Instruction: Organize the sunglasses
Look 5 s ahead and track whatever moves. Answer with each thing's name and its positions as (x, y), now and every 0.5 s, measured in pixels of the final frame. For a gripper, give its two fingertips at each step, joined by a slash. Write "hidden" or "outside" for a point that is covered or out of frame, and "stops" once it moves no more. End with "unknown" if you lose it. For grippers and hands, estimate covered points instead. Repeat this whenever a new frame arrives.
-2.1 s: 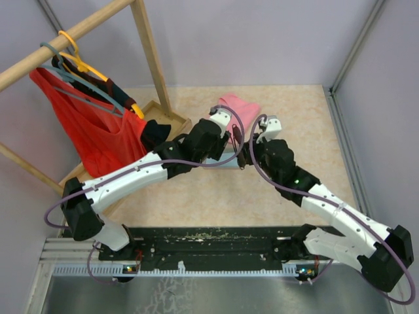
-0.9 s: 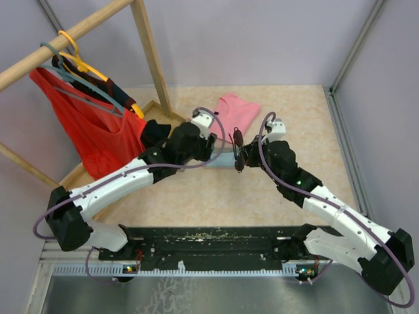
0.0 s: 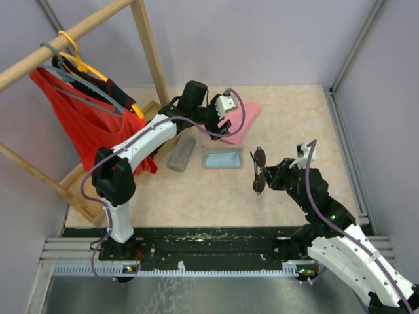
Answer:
dark sunglasses: (259, 171) (260, 175) (259, 178) (259, 180) (259, 181) (259, 181) (259, 182) (258, 183) (257, 183) (255, 182) (252, 181)
pink glasses case with blue lining: (222, 158) (222, 158) (222, 158) (222, 159) (222, 160) (223, 162) (223, 162) (223, 162) (220, 162) (217, 163) (214, 166)
robot's left gripper: (225, 119)/(231, 135) (225, 136)/(229, 150) (225, 143)/(227, 152) (224, 148)/(226, 153) (218, 148)/(221, 151) (214, 147)/(223, 155) (219, 141)/(227, 150) (219, 150)/(223, 154) (216, 153)/(218, 154) (205, 159)/(208, 159) (200, 163)/(208, 163)
robot's right gripper: (263, 168)/(263, 168) (263, 172)/(264, 172) (263, 175)/(263, 175) (263, 175)/(264, 175) (262, 178)/(262, 178) (262, 178)/(262, 178) (262, 179)/(262, 179) (262, 179)/(262, 179) (260, 180)/(261, 180) stops

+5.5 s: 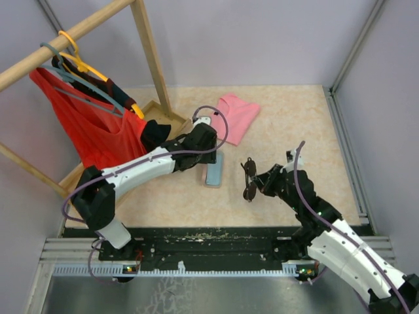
dark sunglasses: (249, 180) (234, 171) (221, 163) (217, 164) (216, 166) stops
robot's left gripper: (201, 155)/(214, 156) (190, 157)/(205, 158) (193, 152)/(208, 152) (194, 155)/(209, 155) (195, 158)/(209, 158) (194, 159)/(208, 159) (194, 159)/(208, 160) (194, 159)/(209, 160) (196, 160)/(210, 161) stops
robot's right gripper: (253, 177)/(253, 177) (236, 170)/(236, 170) (223, 160)/(223, 160) (219, 162)/(220, 162) (219, 164)/(219, 164) (217, 165)/(217, 165) (215, 164)/(216, 165) (217, 164)/(221, 165) (221, 162)/(226, 163) (220, 163)/(225, 164) (221, 167)/(224, 167)

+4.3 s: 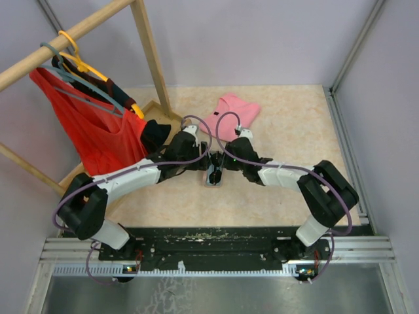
robot's right gripper: (219, 160)/(225, 161) (219, 165)/(224, 166) (221, 167)/(224, 168) (221, 166)/(222, 167) (220, 166)/(221, 166) (218, 168)/(221, 168) (216, 167)/(220, 167) (216, 166)/(220, 166) (218, 161)/(224, 161) (230, 167)/(233, 168) (225, 172)/(227, 173)

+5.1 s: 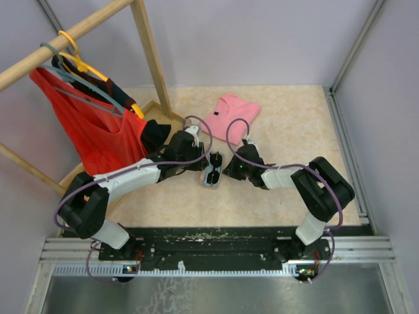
pink glasses case with blue lining: (212, 169) (212, 169) (212, 169) (211, 168) (211, 168) (212, 169) (212, 169) (212, 169) (215, 169) (221, 173) (221, 173)
robot's left gripper: (204, 163)/(209, 164) (205, 164)/(208, 164) (208, 163)/(210, 163) (208, 164)/(213, 165) (211, 170)/(216, 171) (203, 161)/(216, 163) (200, 162)/(216, 166) (201, 163)/(215, 167) (209, 162)/(221, 166) (216, 166)/(228, 173) (212, 154)/(227, 161)
robot's right gripper: (224, 172)/(225, 172) (223, 171)/(223, 171) (222, 171)/(223, 171) (222, 171)/(223, 171) (222, 171)/(223, 171) (231, 163)/(234, 164) (245, 169)/(251, 171) (249, 172)/(255, 174) (249, 175)/(255, 176) (251, 174)/(257, 175) (257, 175)/(264, 177)

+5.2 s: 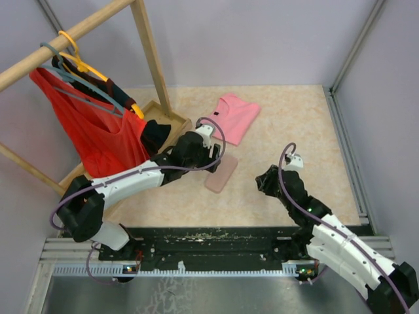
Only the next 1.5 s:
robot's left gripper: (204, 155)/(219, 161) (175, 155)/(193, 156) (170, 149)/(188, 151) (151, 160)/(169, 162)
robot's right gripper: (257, 178)/(264, 179) (244, 180)/(251, 182) (254, 163)/(264, 163) (279, 167)/(298, 165)

